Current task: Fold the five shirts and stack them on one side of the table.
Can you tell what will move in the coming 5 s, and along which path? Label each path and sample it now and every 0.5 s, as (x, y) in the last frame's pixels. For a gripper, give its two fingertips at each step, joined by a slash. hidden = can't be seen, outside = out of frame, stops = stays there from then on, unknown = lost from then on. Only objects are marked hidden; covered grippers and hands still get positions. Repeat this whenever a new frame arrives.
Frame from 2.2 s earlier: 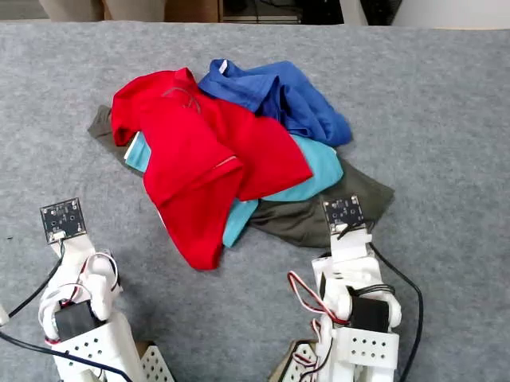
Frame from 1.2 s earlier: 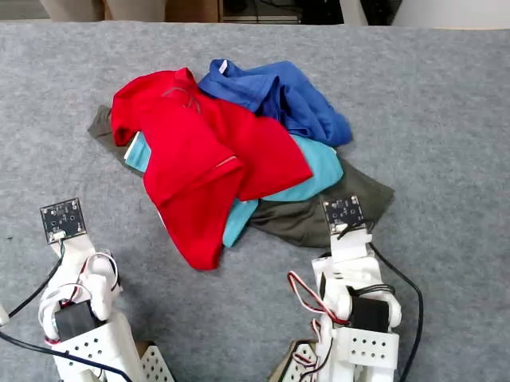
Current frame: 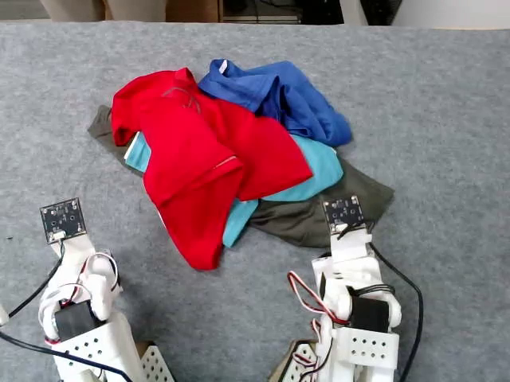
red shirt: (206, 159) (206, 159) (206, 159) (206, 159) (205, 159) (200, 158) (194, 145) (269, 117) (392, 86) (430, 135) (406, 159)
left gripper: (89, 259)/(97, 256) (73, 226)/(84, 220) (61, 224)/(73, 221) (49, 221)/(62, 221) (47, 237)/(58, 236) (49, 247)/(59, 245) (48, 247)/(58, 245) (53, 245)/(64, 243) (61, 241)/(75, 239) (62, 221)/(80, 215) (92, 193)/(118, 186)
right gripper: (344, 248)/(335, 250) (344, 248)/(335, 250) (346, 224)/(330, 225) (347, 199)/(325, 201) (259, 134)/(233, 145) (216, 113)/(200, 120) (225, 93)/(217, 96) (316, 78)/(309, 78) (448, 73)/(441, 70) (500, 124)/(494, 119) (448, 158)/(422, 137)

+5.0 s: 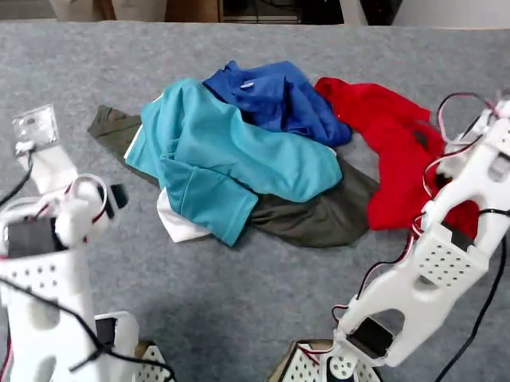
turquoise shirt: (227, 159) (227, 159) (227, 159) (226, 158) (221, 158) (204, 160) (102, 162) (47, 167) (43, 170) stops
royal blue shirt: (279, 102) (279, 102) (279, 102) (279, 102) (278, 102) (275, 103) (257, 105) (249, 105) (249, 105) (249, 105) (245, 108)
dark olive shirt: (259, 185) (259, 185) (259, 185) (258, 184) (255, 183) (246, 180) (171, 172) (127, 169) stops
white shirt: (203, 191) (203, 191) (203, 191) (205, 187) (203, 185) (192, 189) (102, 201) (52, 212) (48, 215) stops
left gripper: (92, 193)/(118, 186) (137, 151)/(164, 140) (195, 126)/(231, 113) (204, 120)/(224, 113) (205, 117)/(213, 115) (177, 122)/(184, 121) (65, 133)/(71, 131) (5, 123)/(14, 103) (59, 109)/(68, 88) (155, 104)/(163, 98) (137, 103)/(144, 100)
right gripper: (448, 158)/(422, 137) (445, 180)/(437, 175) stops

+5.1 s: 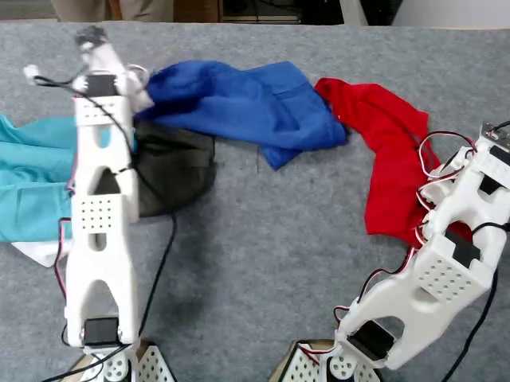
red shirt: (400, 162) (400, 162) (400, 162) (400, 162) (400, 162) (400, 162) (400, 162) (378, 152) (346, 149) (333, 150) (312, 148)
turquoise shirt: (41, 172) (41, 172) (40, 174) (40, 175) (41, 174) (23, 181) (18, 188) stops
royal blue shirt: (244, 108) (143, 107) (93, 122) (76, 130) (80, 134) (42, 136) (33, 139) (28, 138) stops
dark olive shirt: (124, 169) (124, 169) (124, 169) (124, 169) (124, 169) (97, 171) (86, 172) (86, 173) (77, 174) (79, 166) (84, 161)
white shirt: (48, 215) (48, 215) (48, 215) (48, 215) (49, 215) (23, 228) (13, 239) (15, 241) stops
left gripper: (127, 103)/(135, 100) (2, 89)/(8, 84) outside outside (56, 145)/(64, 140) outside (18, 119)/(41, 105) (71, 133)/(107, 119) (86, 143)/(107, 134) (80, 125)/(98, 115) (102, 116)/(133, 101)
right gripper: (446, 181)/(438, 177) (446, 181)/(438, 177) (446, 181)/(438, 177) (446, 181)/(438, 177) (446, 181)/(438, 177) (446, 181)/(438, 177) (446, 181)/(438, 177) (388, 152)/(380, 150) (327, 131)/(319, 132) (306, 127)/(298, 129) (283, 124)/(275, 126)

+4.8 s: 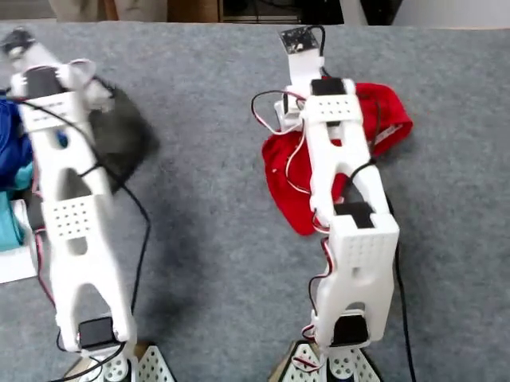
red shirt: (332, 150) (280, 145) (268, 153) (266, 152) (265, 151) (267, 153) (269, 154) (269, 154) (270, 156) (273, 161) (279, 170)
dark olive shirt: (86, 158) (80, 167) stops
left gripper: (81, 105)/(112, 89) (134, 131)/(166, 119) (118, 131)/(145, 116) (119, 131)/(146, 116) (121, 131)/(148, 116) (121, 131)/(148, 116) (122, 131)/(146, 117) (124, 129)/(140, 119) stops
right gripper: (305, 127)/(297, 129) (250, 118)/(242, 122) (280, 105)/(259, 118) (303, 104)/(288, 112) (325, 102)/(317, 107) (344, 98)/(334, 103) (335, 113)/(321, 118) (284, 155)/(267, 163) (282, 180)/(270, 185) (298, 207)/(289, 209) (341, 235)/(330, 239)

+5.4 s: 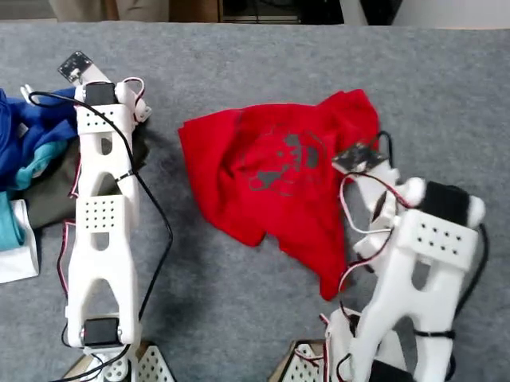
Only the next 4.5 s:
red shirt: (284, 177) (284, 177) (282, 177) (277, 178) (275, 178) (275, 178) (275, 178) (273, 176) (276, 176) (279, 177)
left gripper: (129, 129)/(143, 119) (162, 135)/(175, 128) (176, 140)/(185, 135) (157, 138)/(164, 135) (125, 124)/(140, 117) (140, 132)/(164, 119) (159, 142)/(170, 135) (163, 124)/(169, 119) (170, 137)/(182, 131) (175, 150)/(191, 143)
right gripper: (376, 259)/(363, 263) (364, 179)/(348, 188) (350, 136)/(337, 143) (343, 140)/(335, 143) (342, 140)/(334, 143) (341, 140)/(333, 143) (341, 140)/(333, 143) (341, 140)/(333, 143) (347, 139)/(339, 142) (351, 138)/(343, 142)

